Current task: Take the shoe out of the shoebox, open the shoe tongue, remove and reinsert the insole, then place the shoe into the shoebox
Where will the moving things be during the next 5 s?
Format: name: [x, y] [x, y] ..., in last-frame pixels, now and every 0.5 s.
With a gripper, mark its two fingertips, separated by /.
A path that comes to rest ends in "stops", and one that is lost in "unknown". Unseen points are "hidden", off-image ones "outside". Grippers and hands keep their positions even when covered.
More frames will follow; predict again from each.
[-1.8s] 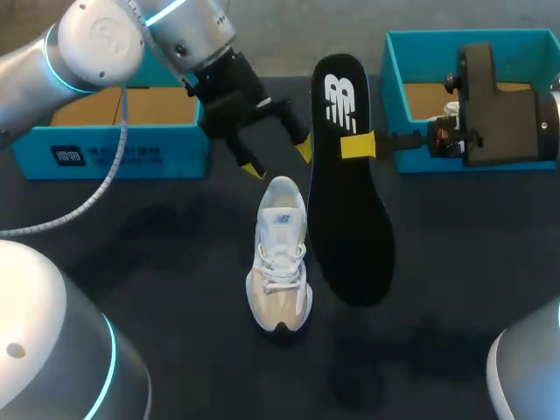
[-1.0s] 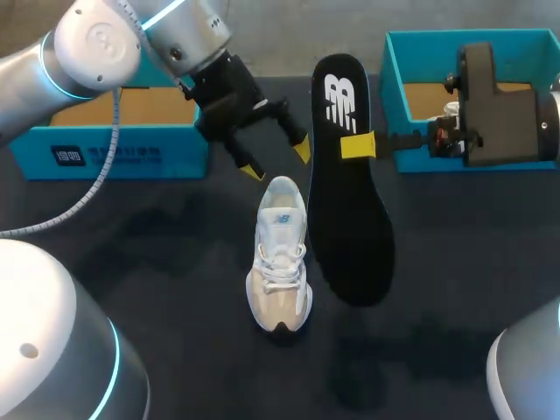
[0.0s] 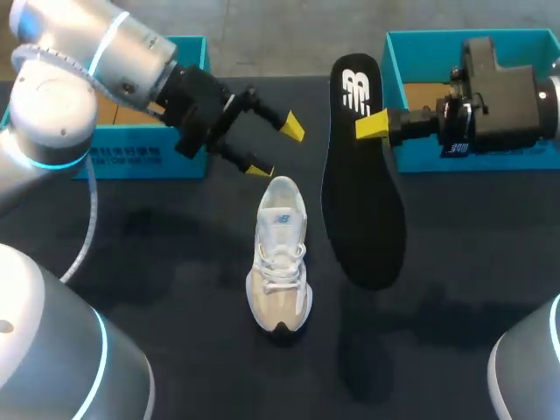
black and blue insole: [361, 175] [351, 164] [346, 157] [345, 147] [331, 136] [298, 143] [281, 156] [276, 159] [273, 158] [269, 156] [267, 156]
robot's left gripper: [301, 138]/[273, 170] [285, 148]/[269, 184] [271, 143]/[266, 181] [268, 144]/[266, 182] [265, 143]/[264, 179] [268, 138]/[270, 172] [270, 137]/[271, 165] [272, 152]/[272, 159] [272, 153]/[272, 156] [266, 153]/[266, 156] [262, 154]/[263, 156]
robot's right gripper: [357, 133]/[357, 133] [354, 107]/[354, 108] [348, 115]/[348, 115] [353, 111]/[353, 112] [338, 97]/[338, 98] [301, 103]/[302, 104] [283, 123]/[283, 124] [283, 122]/[283, 122] [280, 120]/[282, 126] [295, 115]/[306, 148] [329, 115]/[338, 148]

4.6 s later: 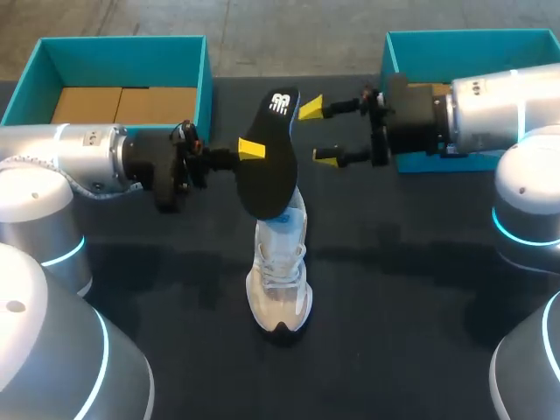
black and blue insole: [269, 156] [267, 156] [266, 156] [264, 156] [262, 153] [261, 151] [257, 147] [251, 143] [246, 139] stops
robot's left gripper: [264, 153]/[264, 156] [262, 155]/[262, 157] [260, 152]/[260, 154] [260, 152]/[260, 154] [257, 147]/[257, 150] [251, 152]/[251, 156] [248, 144]/[248, 148] [240, 135]/[240, 137] [238, 125]/[237, 126] [234, 122]/[233, 123] [237, 118]/[236, 118]
robot's right gripper: [300, 117]/[313, 153] [334, 115]/[342, 148] [346, 116]/[351, 150] stops

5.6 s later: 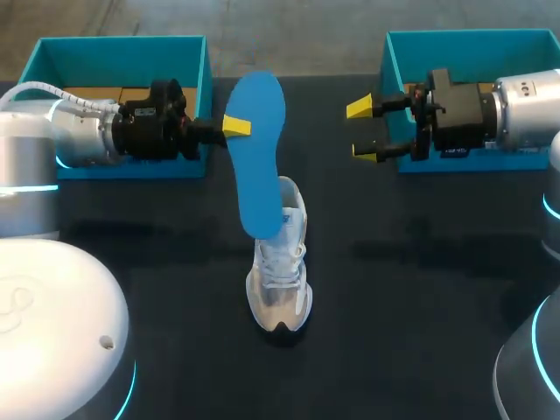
black and blue insole: [257, 150] [265, 156] [271, 156] [278, 157] [283, 158] stops
robot's left gripper: [250, 130]/[249, 128] [259, 134]/[259, 132] [266, 133]/[266, 131] [274, 132]/[274, 130] [277, 137]/[276, 134] stops
robot's right gripper: [347, 115]/[353, 149] [332, 112]/[348, 145] [306, 99]/[338, 131] [284, 97]/[329, 123] [271, 104]/[326, 119] [262, 114]/[322, 117] [257, 118]/[317, 115] [249, 123]/[309, 118] stops

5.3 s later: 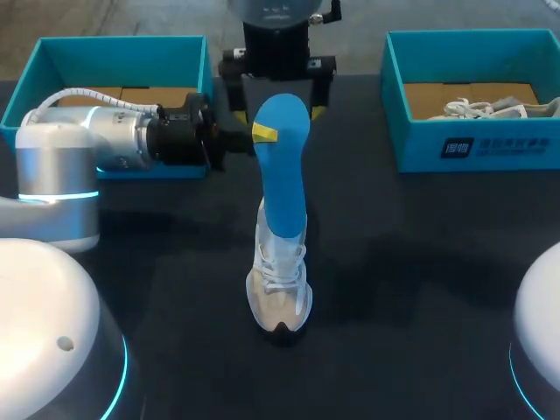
robot's right gripper: [249, 120]/[308, 116] [262, 118]/[321, 118] [273, 121]/[330, 123] [275, 121]/[331, 125] [276, 122]/[332, 125] [268, 110]/[321, 119] [293, 108]/[338, 128] [310, 121]/[344, 145] [323, 128]/[348, 155] [328, 131]/[343, 160] [329, 132]/[342, 161]

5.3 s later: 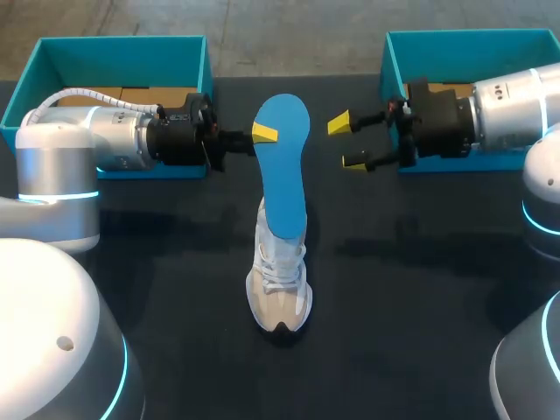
black and blue insole: [283, 160] [271, 153] [270, 129] [271, 106] [267, 102] [258, 97] [256, 98] [257, 100] [263, 108] [279, 114] [295, 120]
robot's left gripper: [277, 138]/[276, 136] [267, 137]/[267, 136] [264, 121]/[263, 121] [265, 107]/[265, 108] [264, 105]/[263, 107] [250, 100]/[249, 103] [252, 98]/[252, 102] [252, 97]/[252, 100] [258, 106]/[258, 108] [270, 116]/[270, 118] [289, 125]/[289, 127]
robot's right gripper: [329, 132]/[342, 161] [329, 132]/[342, 161] [329, 131]/[342, 161] [329, 132]/[342, 161] [329, 131]/[342, 160] [329, 131]/[342, 160] [329, 131]/[342, 160] [328, 131]/[342, 160] [328, 131]/[342, 160] [329, 127]/[342, 158] [309, 126]/[322, 157]

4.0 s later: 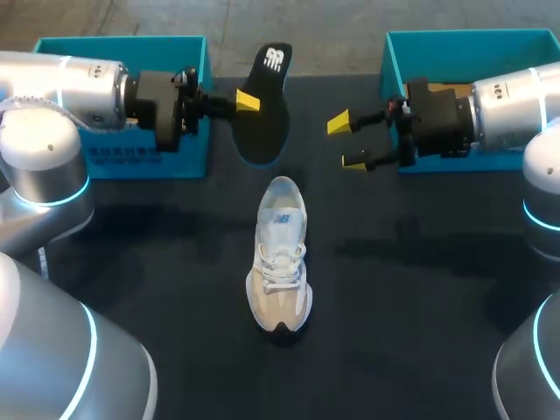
black and blue insole: [263, 108] [279, 114] [295, 120] [302, 122] [305, 122] [303, 121] [300, 114] [295, 98] [287, 90] stops
robot's left gripper: [258, 106]/[258, 108] [270, 116]/[270, 118] [289, 125]/[289, 127] [299, 123]/[299, 125] [300, 123]/[300, 125] [297, 124]/[297, 129] [283, 114]/[283, 141] [247, 125]/[241, 154] [235, 136]/[222, 163] [235, 141]/[218, 168] [241, 150]/[222, 178]
robot's right gripper: [328, 131]/[342, 160] [329, 127]/[342, 158] [309, 126]/[322, 157] [301, 132]/[308, 151] [300, 136]/[305, 148] [299, 141]/[300, 143] [303, 136]/[303, 137] [296, 127]/[296, 128] [285, 126]/[285, 126] stops

